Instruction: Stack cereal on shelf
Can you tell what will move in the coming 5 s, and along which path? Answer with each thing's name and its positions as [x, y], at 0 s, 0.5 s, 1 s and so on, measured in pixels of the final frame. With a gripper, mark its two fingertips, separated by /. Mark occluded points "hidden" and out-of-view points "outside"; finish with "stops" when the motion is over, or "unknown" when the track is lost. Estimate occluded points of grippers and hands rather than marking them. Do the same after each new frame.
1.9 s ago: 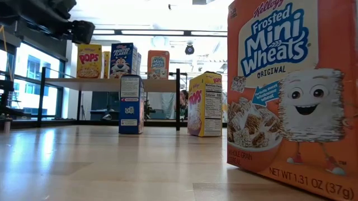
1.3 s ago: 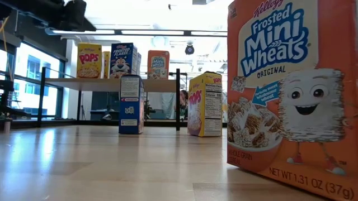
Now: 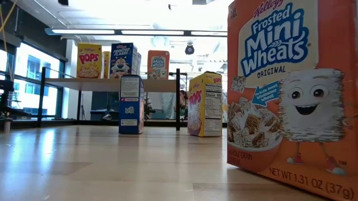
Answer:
robot's right gripper: [298, 38]/[281, 58] [281, 37]/[271, 53] [271, 23]/[270, 39] [267, 15]/[278, 27] [260, 41]/[275, 47] [257, 65]/[274, 68] [254, 83]/[270, 85] [252, 94]/[268, 94] [251, 102]/[267, 101] [253, 104]/[266, 103] [255, 104]/[264, 103]

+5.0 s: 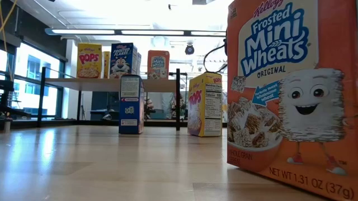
orange Frosted Mini-Wheats box: hidden hidden [226, 62] [210, 35] [202, 26] [193, 21] [183, 27] [174, 36] [166, 46] [167, 52] [168, 55]
robot's left gripper: outside outside outside outside outside [113, 20]/[116, 8] [110, 30]/[112, 20] [105, 42]/[108, 33] stops
robot's right gripper: [255, 104]/[264, 103] [245, 93]/[254, 94] [221, 55]/[229, 58] [212, 27]/[218, 31] [204, 18]/[209, 23] [198, 12]/[203, 18] [188, 20]/[192, 25] [178, 27]/[181, 32] [173, 41]/[174, 44] [173, 48]/[173, 49] [174, 50]/[174, 51]

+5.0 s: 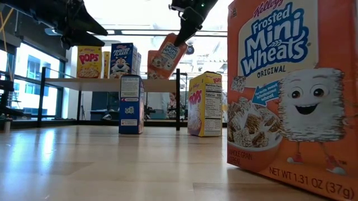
orange Frosted Mini-Wheats box: [168, 55] [166, 59] [167, 59] [170, 52] [173, 54] [175, 55] [172, 57] [169, 58] [167, 60] [160, 61] [160, 61]
robot's right gripper: [174, 50]/[174, 51] [174, 57]/[174, 57] [174, 57]/[175, 57] [177, 49]/[178, 50] [180, 51]/[181, 52] [183, 53]/[184, 54] [180, 52]/[182, 54] [178, 52]/[180, 53] [177, 51]/[179, 53] [176, 50]/[179, 52] [169, 44]/[173, 48]

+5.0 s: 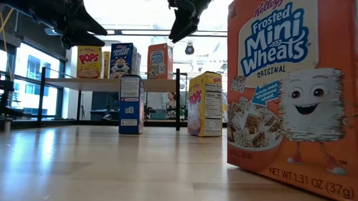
robot's left gripper: [105, 44]/[107, 34] [105, 44]/[107, 34] [105, 44]/[107, 34] [105, 44]/[107, 34] [105, 44]/[108, 34] [106, 42]/[106, 30] [105, 41]/[103, 26] stops
robot's right gripper: [169, 44]/[173, 48] [166, 52]/[170, 56] [164, 53]/[169, 56] [165, 54]/[170, 56] [170, 45]/[175, 48] [183, 41]/[189, 46] [192, 37]/[202, 45] [202, 45]/[216, 51] [199, 52]/[215, 57] [199, 49]/[216, 55] [202, 46]/[220, 54]

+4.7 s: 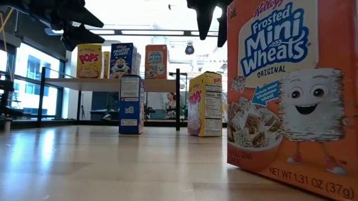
yellow Corn Pops box: [205, 104] [205, 104] [205, 104] [205, 104] [205, 104] [206, 104] [206, 104] [206, 102] [198, 73] [181, 46] [149, 24]
robot's left gripper: [105, 41]/[103, 26] [105, 41]/[103, 26] [105, 41]/[103, 26] [105, 41]/[103, 26] [105, 41]/[103, 26] [105, 41]/[104, 27] [105, 41]/[104, 27] [104, 41]/[103, 24] [109, 29]/[106, 5] [112, 25]/outside [112, 22]/outside
robot's right gripper: [202, 48]/[218, 54] [200, 48]/[220, 54] [197, 50]/[216, 56] [194, 63]/[213, 67] [196, 86]/[215, 85] [199, 94]/[215, 92] [202, 94]/[213, 93] [204, 91]/[213, 91] [196, 61]/[202, 64] [190, 34]/[194, 43] [162, 9]/[168, 26]

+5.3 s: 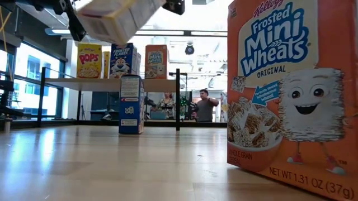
yellow Corn Pops box: [122, 10] [110, 9] [121, 13] [121, 16] [121, 18] [124, 21] [127, 23] [130, 26] stops
robot's left gripper: [111, 20]/outside [106, 12]/outside [106, 19]/outside [109, 16]/outside [108, 14]/outside [117, 16]/outside [128, 19]/outside [132, 24]/outside [131, 21]/[122, 1] [130, 19]/[122, 2] [129, 17]/[123, 3]
robot's right gripper: outside/[146, 13] outside/[132, 11] outside/[128, 10] outside/[128, 10] [123, 0]/[128, 13] [125, 4]/[130, 17] [127, 3]/[132, 17] [128, 4]/[132, 17] stops

